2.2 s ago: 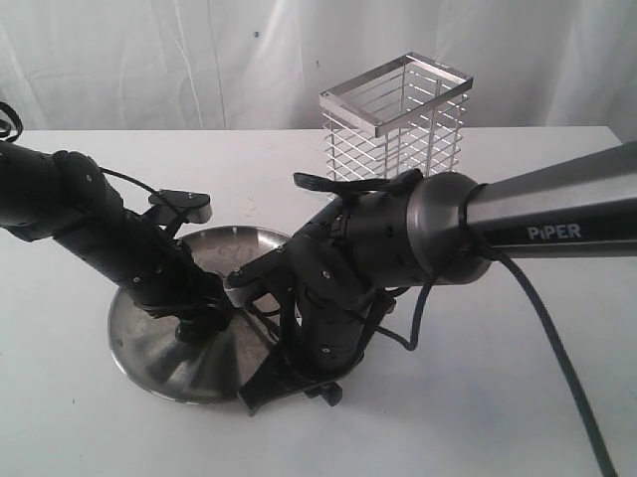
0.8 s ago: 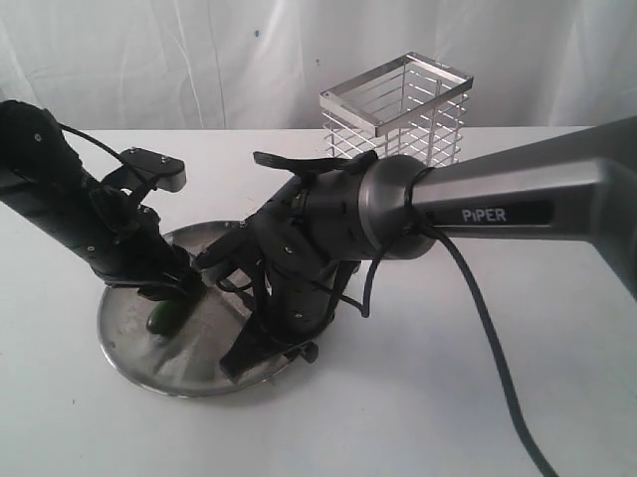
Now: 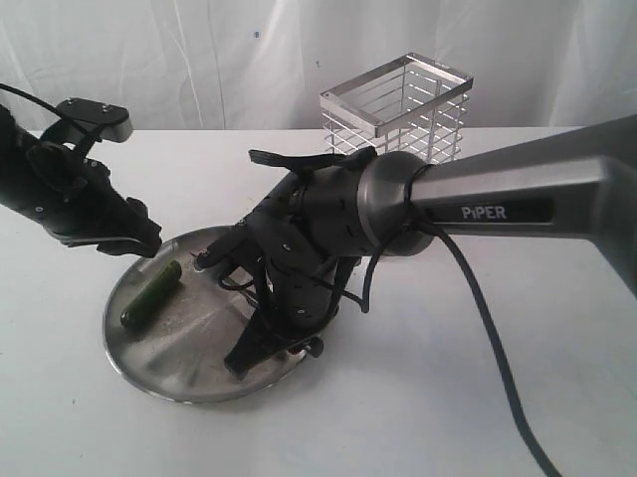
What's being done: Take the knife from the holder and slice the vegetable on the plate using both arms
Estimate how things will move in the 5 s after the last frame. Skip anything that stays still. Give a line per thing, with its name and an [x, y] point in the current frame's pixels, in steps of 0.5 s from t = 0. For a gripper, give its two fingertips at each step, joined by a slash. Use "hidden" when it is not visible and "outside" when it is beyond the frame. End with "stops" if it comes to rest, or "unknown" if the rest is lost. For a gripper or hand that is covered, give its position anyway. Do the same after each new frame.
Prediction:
black knife: [259, 295] [238, 288] [222, 294] [216, 291] [215, 291] [219, 291] [210, 298] [209, 299] [210, 302] stops
robot's right gripper: [288, 346]/[301, 333] [268, 336]/[281, 322] [259, 344]/[271, 330] [251, 341]/[263, 328] [244, 341]/[256, 328] [248, 335]/[261, 323] [232, 343]/[246, 332] [229, 348]/[244, 337] [233, 353]/[247, 342] [235, 358]/[249, 347] [247, 359]/[261, 348]

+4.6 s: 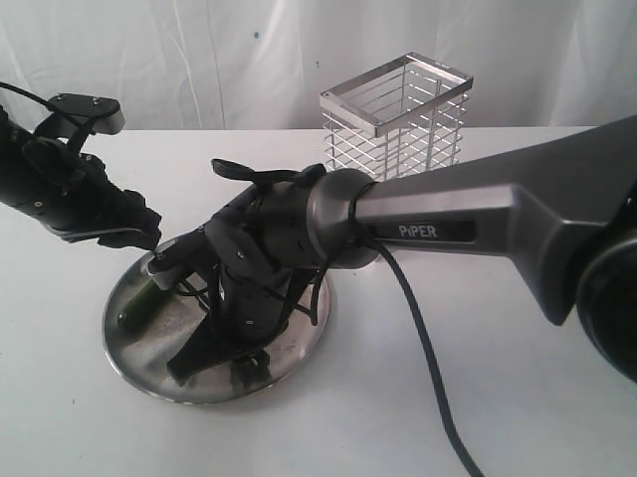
robot's left gripper: [121, 235]/[167, 240] [121, 235]/[167, 239] [124, 235]/[170, 238] [124, 235]/[170, 238] [124, 236]/[170, 239] [124, 236]/[170, 239] [124, 236]/[170, 239] [127, 237]/[172, 239] [154, 252]/[189, 255] [158, 262]/[189, 265] [158, 257]/[188, 261]
robot's right gripper: [235, 358]/[249, 347] [249, 359]/[262, 347] [245, 354]/[259, 342] [239, 346]/[253, 334] [237, 351]/[251, 339] [236, 352]/[250, 340] [248, 367]/[261, 355] [251, 369]/[264, 356] stops

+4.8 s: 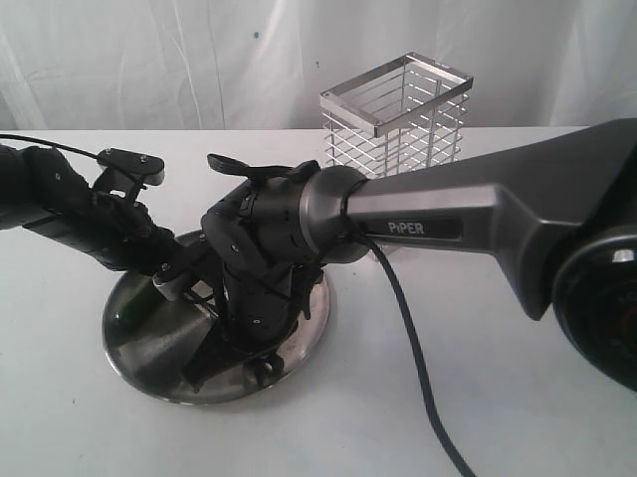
black knife: [217, 313] [227, 310] [239, 308] [246, 301] [238, 282] [239, 263] [253, 243] [262, 221] [275, 245] [263, 274] [244, 294]
green cucumber: [142, 301] [141, 302] [141, 303] [141, 306] [139, 307] [152, 311] [187, 317] [184, 310] stops
round steel plate: [217, 314] [216, 315] [216, 316] [215, 317] [214, 315] [222, 315] [242, 316] [234, 312] stops
cucumber slice: hidden hidden hidden [186, 268] [190, 265] [198, 264] [209, 266] [209, 261] stops
robot's left gripper: [158, 260]/[189, 263] [160, 272]/[190, 276] [160, 271]/[190, 274] [157, 262]/[188, 264] [138, 270]/[181, 279] [131, 301]/[169, 314] [187, 308]/[216, 320] [202, 317]/[231, 331] [142, 267]/[172, 288] [109, 229]/[145, 248] [121, 237]/[158, 254]
robot's right gripper: [253, 370]/[266, 357] [256, 371]/[269, 358] [284, 364]/[296, 350] [282, 360]/[294, 346] [276, 333]/[289, 320] [270, 311]/[283, 298] [291, 292]/[303, 279] [303, 278]/[316, 266] [295, 264]/[310, 252] [289, 328]/[305, 317] [263, 351]/[280, 341]

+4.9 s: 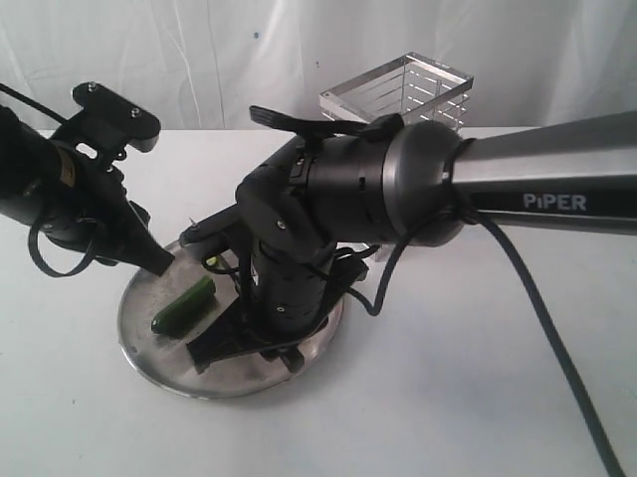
black knife: [245, 292] [240, 301] [234, 309] [230, 316] [230, 314] [232, 311] [234, 311] [234, 314] stops
robot's left gripper: [117, 229]/[154, 246] [131, 249]/[166, 265] [133, 247]/[168, 263] [133, 247]/[168, 263] [133, 247]/[168, 263] [133, 247]/[168, 263] [134, 248]/[169, 263] [134, 248]/[170, 264] [143, 254]/[179, 268] [144, 237]/[180, 246] [120, 237]/[124, 237]
robot's right gripper: [269, 352]/[286, 342] [257, 346]/[274, 336] [258, 364]/[274, 354] [256, 374]/[272, 363] [256, 372]/[271, 361] [260, 366]/[276, 355] [260, 367]/[275, 356] [258, 372]/[273, 361] stops

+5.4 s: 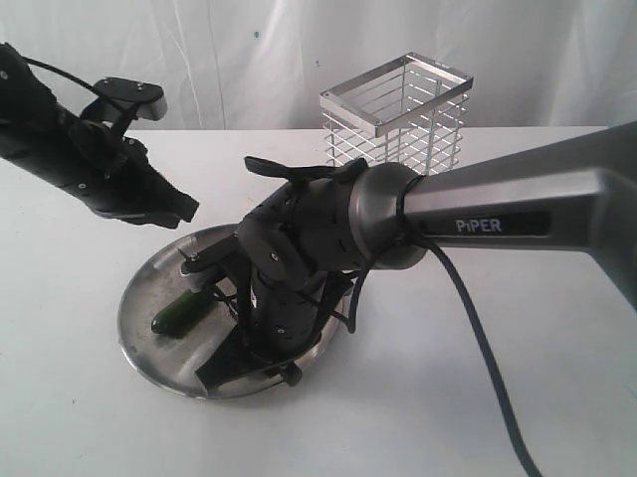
black knife: [238, 315] [241, 318] [242, 319] [243, 319] [244, 319] [244, 319] [248, 316] [266, 302] [266, 292] [256, 294] [256, 299]
green cucumber: [183, 307] [184, 308] [184, 307] [184, 304] [181, 307] [182, 309] [185, 310] [189, 317] stops
robot's left gripper: [180, 220]/[183, 221] [190, 238]/[193, 238] [199, 241]/[202, 241] [205, 272]/[208, 272] [201, 255]/[204, 256] [199, 233]/[202, 233] [202, 283]/[205, 283] [199, 232]/[202, 232] [189, 195]/[192, 195] [154, 212]/[158, 212] [112, 178]/[128, 178]
robot's right gripper: [265, 371]/[280, 359] [269, 374]/[283, 362] [269, 374]/[284, 363] [270, 375]/[285, 363] [271, 375]/[286, 363] [272, 375]/[286, 364] [273, 377]/[288, 365] [283, 371]/[298, 358] [305, 342]/[319, 329] [294, 335]/[307, 324] [257, 324]/[284, 306]

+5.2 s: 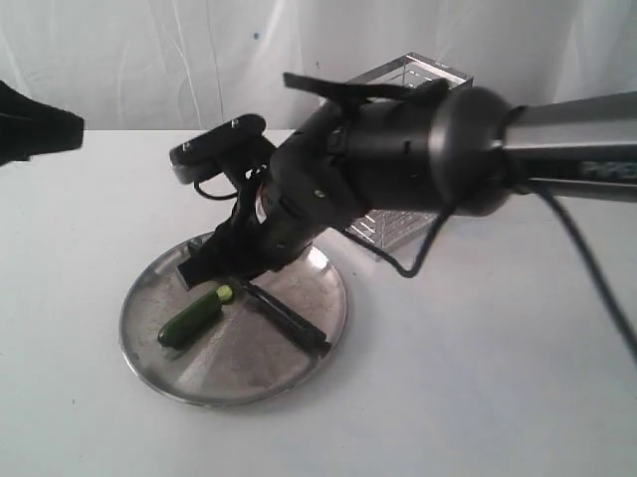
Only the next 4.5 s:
robot's left gripper: [66, 128]/[82, 128] outside outside outside outside outside outside outside outside outside
robot's right gripper: [234, 269]/[262, 253] [211, 290]/[211, 290] [206, 289]/[206, 289] [297, 258]/[297, 258] outside outside outside outside outside outside

